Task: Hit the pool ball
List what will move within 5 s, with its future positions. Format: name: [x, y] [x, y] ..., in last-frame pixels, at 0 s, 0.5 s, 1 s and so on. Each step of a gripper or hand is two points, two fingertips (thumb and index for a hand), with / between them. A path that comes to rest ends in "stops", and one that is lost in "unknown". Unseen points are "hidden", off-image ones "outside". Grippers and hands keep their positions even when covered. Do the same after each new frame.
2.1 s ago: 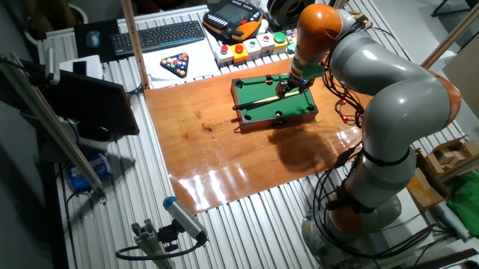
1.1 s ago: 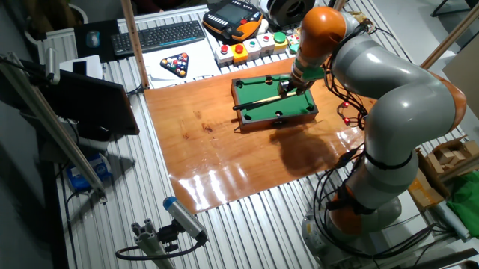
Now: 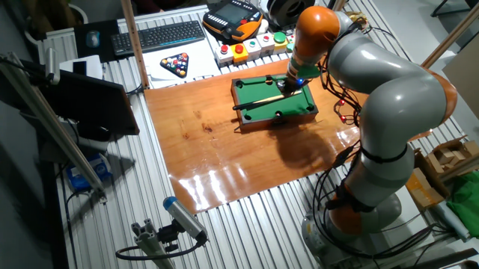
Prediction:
gripper: [285, 95]/[285, 95] [279, 95]/[279, 95] [276, 94]/[276, 94] [275, 94]/[275, 94] [271, 94]/[271, 94] stops

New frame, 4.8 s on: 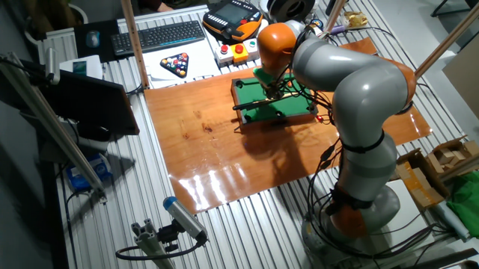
gripper: [268, 96]/[268, 96] [268, 96]/[268, 96] [267, 96]/[267, 96] [264, 97]/[264, 97] [262, 97]/[262, 97] [259, 94]/[262, 100] [258, 95]/[262, 103] [257, 97]/[261, 104] stops

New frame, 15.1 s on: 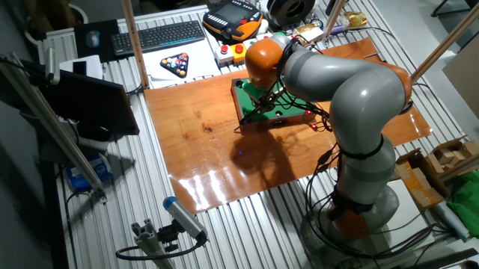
human hand: outside outside outside outside outside outside outside outside [189, 2]/[191, 6] [184, 7]/[184, 13] [183, 10]/[183, 17]

